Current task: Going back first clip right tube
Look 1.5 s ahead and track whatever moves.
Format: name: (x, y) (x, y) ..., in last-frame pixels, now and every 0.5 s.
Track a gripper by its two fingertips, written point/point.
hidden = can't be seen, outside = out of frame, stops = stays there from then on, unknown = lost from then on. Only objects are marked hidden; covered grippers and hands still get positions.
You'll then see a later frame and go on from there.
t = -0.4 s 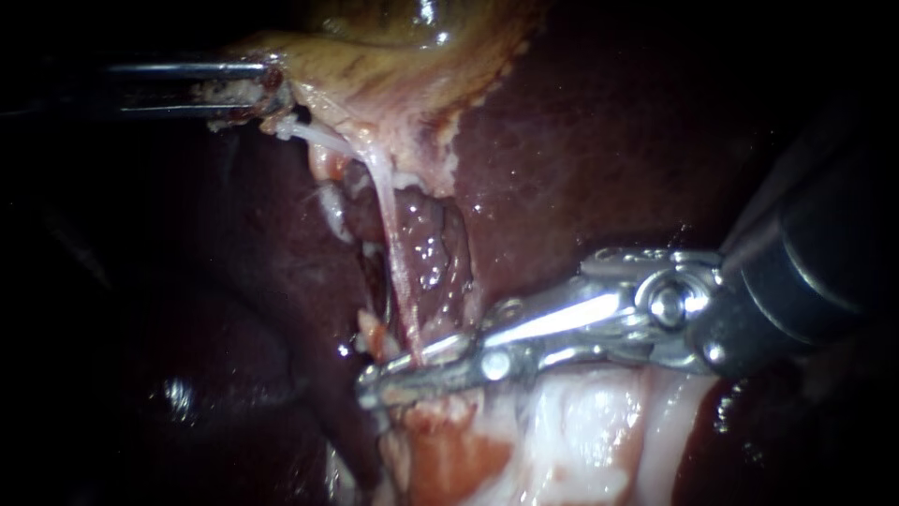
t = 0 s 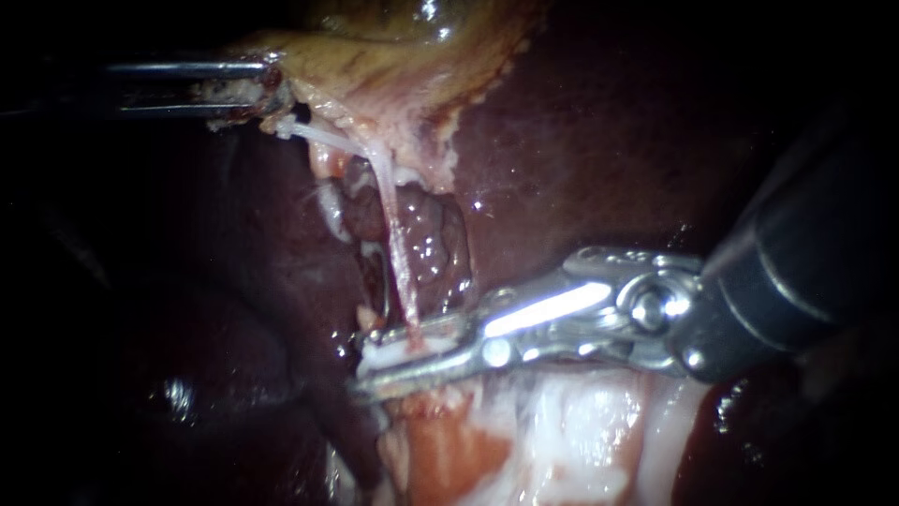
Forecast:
left gripper: (279, 65)/(288, 100) (279, 65)/(288, 100) (276, 67)/(285, 101) (294, 75)/(302, 109)
right gripper: (365, 342)/(354, 388) (385, 303)/(368, 368) (475, 268)/(466, 357) (533, 248)/(527, 342)

